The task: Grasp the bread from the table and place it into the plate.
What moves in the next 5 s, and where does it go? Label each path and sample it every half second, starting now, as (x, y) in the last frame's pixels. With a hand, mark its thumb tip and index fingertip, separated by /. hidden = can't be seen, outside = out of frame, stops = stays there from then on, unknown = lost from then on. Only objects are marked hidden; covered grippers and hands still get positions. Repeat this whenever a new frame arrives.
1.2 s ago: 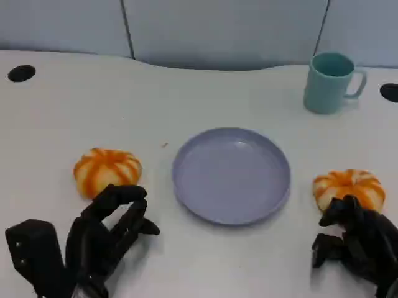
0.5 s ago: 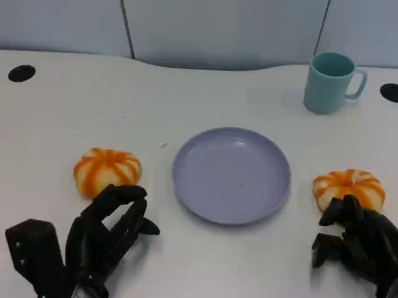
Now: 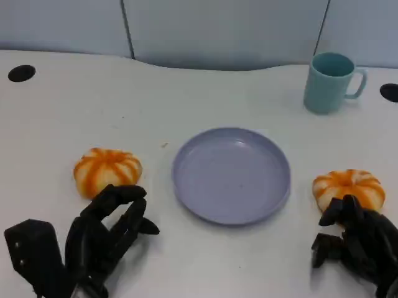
orange-striped bread: (108, 173) (108, 173) (108, 173) (108, 173) (108, 173) (108, 173) (111, 174) (115, 177) (116, 165) (130, 146) (162, 114)
left robot hand: (157, 232)/(144, 192) (146, 203)/(147, 163) (123, 203)/(131, 151) (101, 202)/(115, 140) (102, 198)/(116, 144) (107, 196)/(121, 152) (111, 195)/(120, 156) (114, 194)/(123, 160) (115, 186)/(123, 151) (129, 170)/(135, 134) (162, 145)/(165, 104)
right robot hand: (315, 266)/(322, 224) (314, 265)/(320, 223) (312, 265)/(319, 224) (311, 266)/(317, 224) (310, 270)/(317, 227) (313, 275)/(319, 232) (315, 282)/(321, 238) (318, 293)/(324, 248) (317, 288)/(323, 243) (315, 283)/(321, 239) (312, 276)/(319, 233)

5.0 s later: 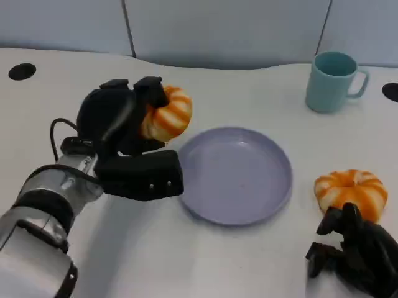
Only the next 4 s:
orange-striped bread: (162, 114) (220, 135) (226, 153) (228, 167) (224, 173) (218, 177) stops
left robot hand: (162, 145)/(165, 104) (210, 163)/(223, 124) (215, 177)/(231, 142) (217, 184)/(236, 156) (220, 181)/(236, 138) (223, 175)/(236, 112) (203, 166)/(204, 110) (168, 178)/(156, 142) (160, 222)/(144, 181)
right robot hand: (312, 276)/(319, 233) (312, 277)/(319, 233) (309, 280)/(316, 237) (305, 283)/(312, 240) stops

